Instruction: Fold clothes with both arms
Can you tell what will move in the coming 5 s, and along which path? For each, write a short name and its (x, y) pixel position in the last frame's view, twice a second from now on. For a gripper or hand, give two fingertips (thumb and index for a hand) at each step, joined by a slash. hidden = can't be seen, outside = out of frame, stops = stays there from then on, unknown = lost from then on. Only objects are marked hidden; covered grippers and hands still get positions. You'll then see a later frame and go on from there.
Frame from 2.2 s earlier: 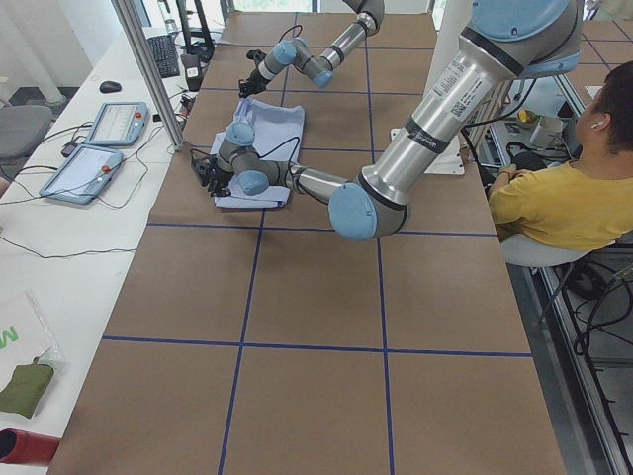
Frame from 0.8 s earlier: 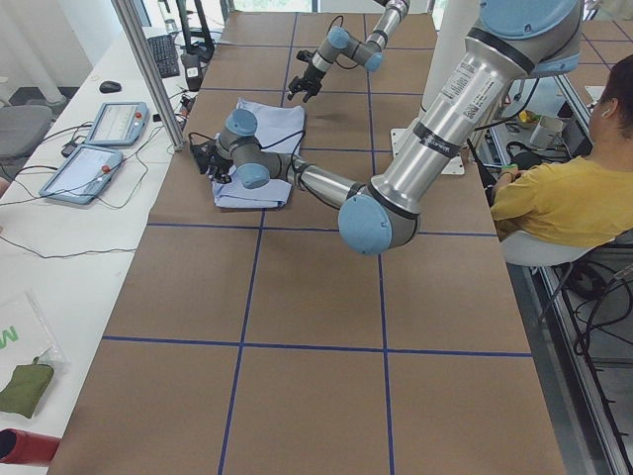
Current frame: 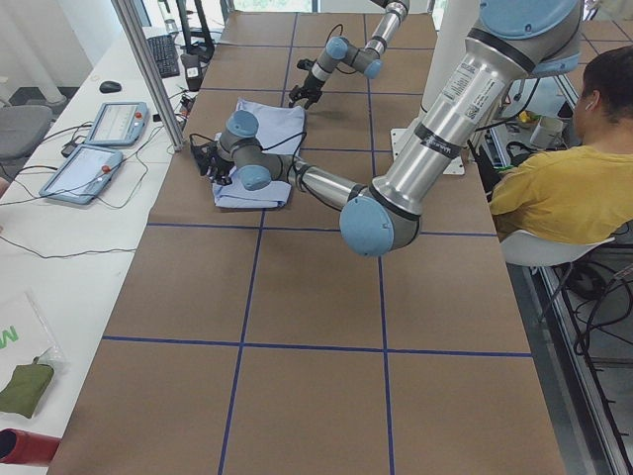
light blue shirt: (259, 156) (260, 156) (261, 156) (262, 155) (293, 143) (310, 139) (325, 136) (334, 135) stops
robot's left gripper: (214, 182)/(211, 177) (214, 182)/(211, 177) (214, 182)/(211, 177) (214, 181)/(212, 176) (220, 170)/(218, 164) (237, 158)/(234, 152) (264, 161)/(260, 154) (295, 178)/(291, 170) (309, 187)/(303, 176) stops
robot's right gripper: (290, 107)/(305, 109) (291, 107)/(304, 108) (295, 110)/(299, 110) (306, 102)/(306, 102) (346, 97)/(346, 97) (386, 99)/(386, 99) (390, 99)/(393, 97) (346, 89)/(359, 87) (309, 90)/(323, 89) (304, 93)/(318, 92) (304, 94)/(317, 92)

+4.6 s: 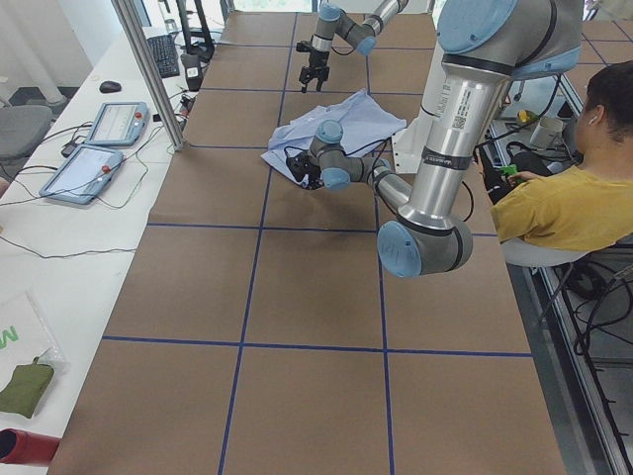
light blue shirt: (334, 135) (334, 135) (334, 136) (329, 139) (313, 150) (302, 157) (296, 160) stops
operator's hand: (511, 179)/(515, 173) outside outside outside outside outside outside outside (507, 170)/(502, 163) stops
robot's left gripper: (308, 188)/(302, 178) (308, 189)/(302, 179) (306, 187)/(303, 184) (295, 190)/(295, 190) (244, 188)/(244, 188) (223, 180)/(223, 180) (228, 176)/(225, 167) (233, 177)/(230, 167) stops
robot's right gripper: (304, 93)/(317, 92) (304, 94)/(317, 92) (302, 96)/(315, 94) (300, 97)/(314, 95) (299, 98)/(313, 96) (301, 105)/(314, 103) (315, 117)/(327, 116) (333, 129)/(344, 126) (339, 133)/(351, 130) (342, 134)/(353, 131) (346, 136)/(353, 134)

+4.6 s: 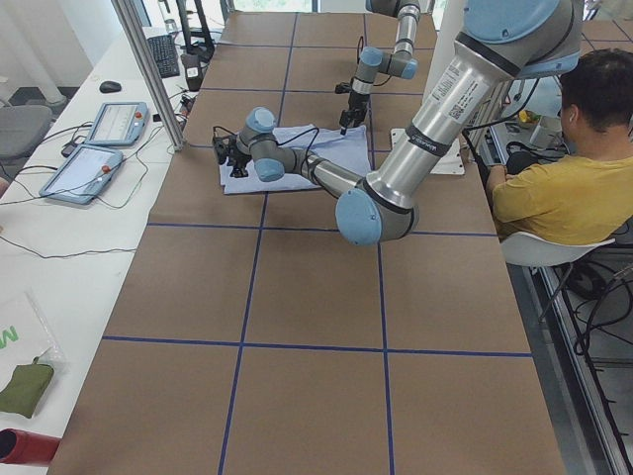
light blue shirt: (296, 160) (296, 160) (296, 160) (296, 159) (299, 157) (299, 157) (299, 156) (300, 155) (301, 153) stops
robot's left gripper: (233, 176)/(230, 166) (233, 176)/(230, 166) (234, 172)/(231, 161) (272, 168)/(268, 158) (332, 173)/(326, 162) (365, 175)/(358, 166) (369, 177)/(361, 167) (372, 180)/(365, 170) (378, 179)/(371, 172) (375, 173)/(375, 173) (377, 149)/(377, 149)
robot's right gripper: (343, 135)/(354, 131) (347, 136)/(352, 135) (350, 135)/(350, 135) (353, 133)/(353, 133) (356, 129)/(356, 129) (357, 129)/(357, 129) (357, 129)/(357, 129) (357, 129)/(357, 129) (357, 129)/(357, 129) (357, 129)/(358, 129) (360, 114)/(360, 114)

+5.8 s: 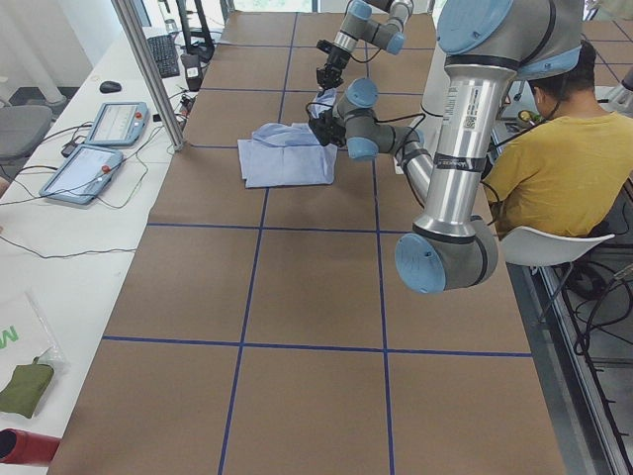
light blue shirt: (292, 149) (285, 151) (279, 152) (276, 153) stops
robot's left gripper: (325, 139)/(324, 139) (290, 138)/(290, 138) (265, 153)/(265, 153) (254, 165)/(254, 165) (243, 177)/(242, 175) (236, 180)/(233, 174) (235, 184)/(233, 178) (235, 204)/(235, 196) (230, 245)/(235, 234) (223, 287)/(232, 273) (228, 314)/(246, 285)
robot's right gripper: (320, 99)/(320, 99) (291, 105)/(291, 105) (271, 115)/(271, 115) (261, 126)/(262, 126) (245, 129)/(251, 129) (223, 110)/(242, 113) (225, 107)/(244, 107) (242, 86)/(254, 81) (259, 51)/(264, 44) (293, 31)/(294, 22) (306, 27)/(308, 18)

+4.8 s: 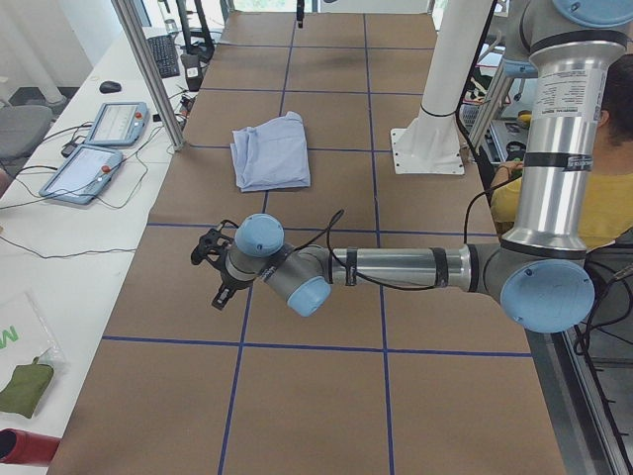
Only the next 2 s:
robot's left gripper: (222, 308)/(239, 284) (231, 318)/(250, 287) (236, 330)/(253, 298) (233, 324)/(252, 292) (228, 313)/(248, 283)

